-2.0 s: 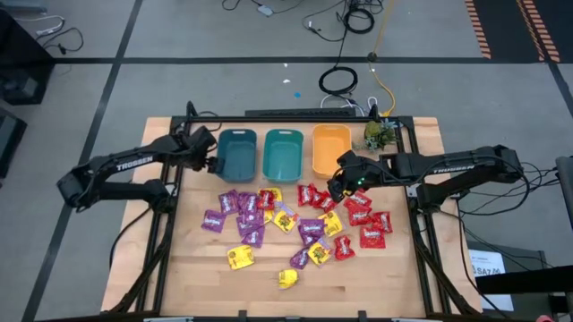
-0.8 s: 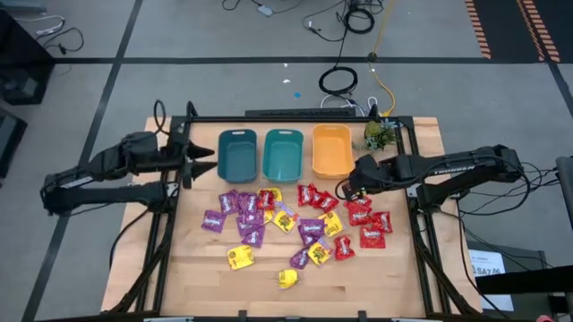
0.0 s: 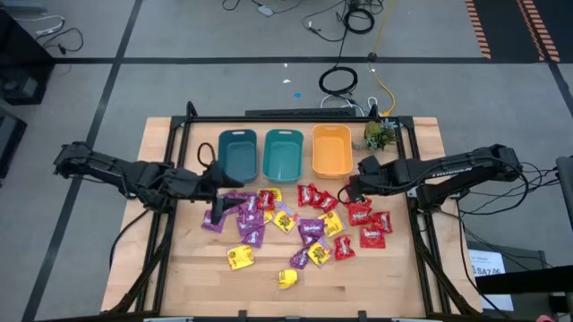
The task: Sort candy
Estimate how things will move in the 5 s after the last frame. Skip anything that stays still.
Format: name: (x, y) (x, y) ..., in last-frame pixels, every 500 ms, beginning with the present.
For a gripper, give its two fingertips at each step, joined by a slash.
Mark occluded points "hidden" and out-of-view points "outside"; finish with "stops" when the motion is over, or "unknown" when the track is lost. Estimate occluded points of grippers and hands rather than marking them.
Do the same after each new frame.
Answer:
red candy packet: (361, 199) (361, 199) (361, 198) (360, 197) (360, 196) (357, 169) (343, 153) (337, 141) (334, 144) (334, 156) (334, 161)
robot's left gripper: (245, 185)/(247, 200) (254, 200)/(251, 215) (250, 202)/(245, 217) (247, 200)/(241, 214) (247, 199)/(241, 214) (246, 202)/(240, 216) (248, 188)/(247, 200) (241, 177)/(249, 185) (234, 180)/(244, 184) (230, 192)/(240, 195) (212, 215)/(223, 220)
robot's right gripper: (357, 185)/(369, 179) (354, 184)/(366, 179) (355, 185)/(367, 181) (357, 188)/(365, 186) (364, 188)/(364, 188) (359, 173)/(359, 173) (340, 158)/(340, 158) (341, 141)/(341, 141) (338, 142)/(339, 141) (343, 144)/(350, 140) (359, 141)/(368, 136)

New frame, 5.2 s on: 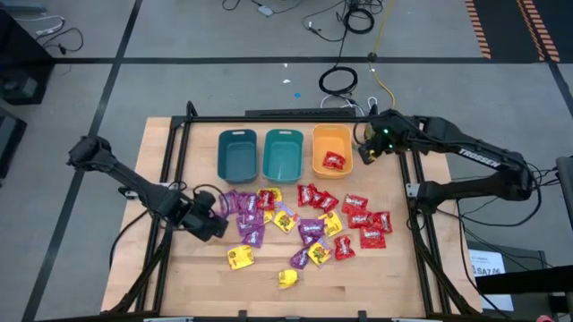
robot's left gripper: (210, 220)/(222, 226) (208, 221)/(220, 227) (208, 222)/(219, 227) (209, 227)/(212, 228) (211, 223)/(211, 223) (209, 218)/(212, 219) (202, 222)/(212, 229) (202, 225)/(214, 231) (202, 221)/(211, 224) (204, 218)/(205, 218) (209, 218)/(209, 218)
robot's right gripper: (364, 146)/(373, 141) (369, 166)/(377, 162) (362, 184)/(369, 180) (364, 191)/(370, 186) (368, 196)/(373, 189) (365, 198)/(371, 191) (360, 204)/(366, 197) stops

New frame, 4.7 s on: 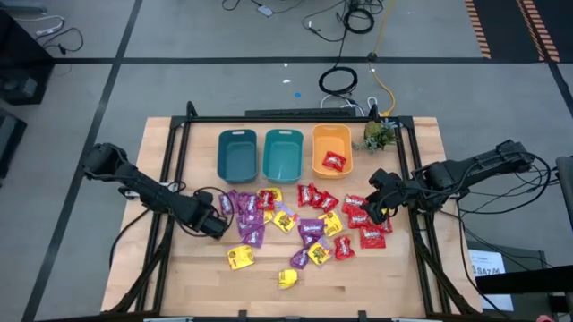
yellow candy packet: (286, 218) (286, 218) (286, 218) (286, 218) (286, 218) (286, 218) (286, 218) (283, 218) (280, 204) (277, 169) (278, 160)
robot's left gripper: (204, 218)/(205, 219) (210, 211)/(211, 211) (232, 161)/(233, 162) (235, 133)/(240, 138) (233, 134)/(238, 139) (234, 157)/(237, 163) (234, 187)/(238, 193) (234, 195)/(237, 202) stops
robot's right gripper: (360, 207)/(365, 200) (360, 207)/(365, 199) (353, 201)/(359, 195) (353, 199)/(359, 195) (352, 199)/(358, 192) (331, 211)/(335, 201) (308, 217)/(311, 206) (284, 222)/(286, 211) (286, 224)/(286, 222) (279, 174)/(279, 174) (285, 139)/(288, 137)

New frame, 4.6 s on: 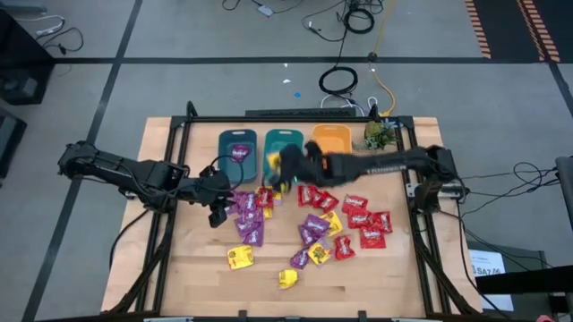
red candy packet: (355, 204) (355, 204) (355, 204) (355, 204) (355, 204) (356, 203) (358, 203) (359, 169) (335, 149) (333, 149) (324, 148)
red candy packet: (360, 218) (360, 218) (360, 218) (360, 219) (358, 219) (355, 220) (351, 220) stops
robot's left gripper: (233, 195)/(235, 203) (233, 197)/(235, 204) (233, 195)/(235, 203) (233, 195)/(235, 203) (234, 195)/(237, 203) (235, 195)/(237, 203) (240, 197)/(242, 204) (237, 197)/(241, 201) (239, 191)/(243, 196) (238, 190)/(242, 195) (234, 183)/(240, 194)
robot's right gripper: (281, 159)/(281, 159) (284, 138)/(288, 136) (292, 145)/(303, 139) (332, 168)/(344, 164) (353, 196)/(364, 192) (351, 205)/(360, 200) (361, 203)/(362, 202) (357, 168)/(357, 167) (336, 148)/(337, 148) (333, 144)/(339, 139) (330, 144)/(340, 138)

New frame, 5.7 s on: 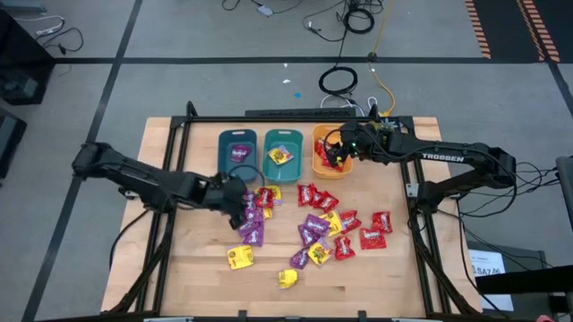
purple candy packet: (249, 202) hidden hidden hidden (238, 165) (235, 143) (237, 141) (241, 146) (244, 150) stops
red candy packet: (328, 202) (328, 202) (328, 202) (328, 202) (328, 202) (328, 202) hidden hidden hidden hidden (337, 153)
robot's left gripper: (244, 195)/(249, 206) (249, 199)/(255, 210) (250, 207)/(251, 209) (251, 202)/(251, 203) (244, 177)/(244, 177) (234, 138)/(236, 140) (232, 133)/(236, 137) (230, 135)/(234, 139) (231, 136)/(235, 140) (227, 133)/(231, 137) (227, 133)/(231, 137)
robot's right gripper: (331, 145)/(341, 139) (331, 151)/(340, 144) (332, 153)/(341, 146) (332, 153)/(341, 146) (332, 152)/(341, 146) (327, 163)/(336, 158) (322, 176)/(330, 170) (322, 195)/(330, 188) (326, 210)/(334, 203) (333, 210)/(334, 209) (337, 172)/(337, 172)

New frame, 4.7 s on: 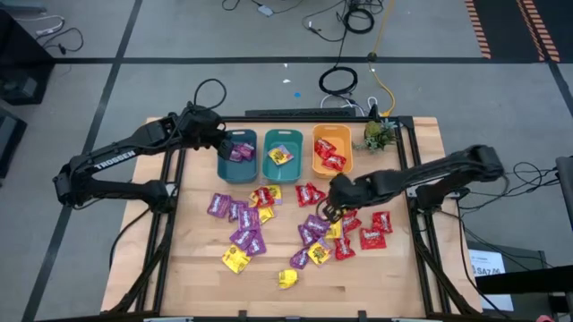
red candy packet: hidden (337, 153) (332, 159) (329, 165) stops
yellow candy packet: (331, 226) (331, 226) (331, 226) (331, 226) (331, 226) (331, 226) hidden (323, 207) (304, 181) (280, 150) (284, 157)
red candy packet: (348, 221) (348, 221) (348, 221) (348, 221) (348, 221) (350, 221) hidden (362, 217) stops
robot's left gripper: (227, 133)/(231, 137) (227, 133)/(231, 137) (227, 133)/(231, 137) (227, 133)/(231, 137) (227, 133)/(231, 137) (231, 145)/(234, 150) (241, 171)/(242, 178) (240, 196)/(240, 203) (236, 203)/(235, 210) (241, 193)/(240, 200) (234, 189)/(233, 196)
robot's right gripper: (333, 202)/(334, 202) (336, 157)/(336, 157) (337, 146)/(343, 144) (330, 156)/(340, 152) (323, 195)/(328, 186) (332, 224)/(335, 213) (331, 234)/(333, 223) (337, 220)/(337, 220) (303, 165)/(303, 165) (283, 146)/(286, 143) (300, 152)/(308, 143)

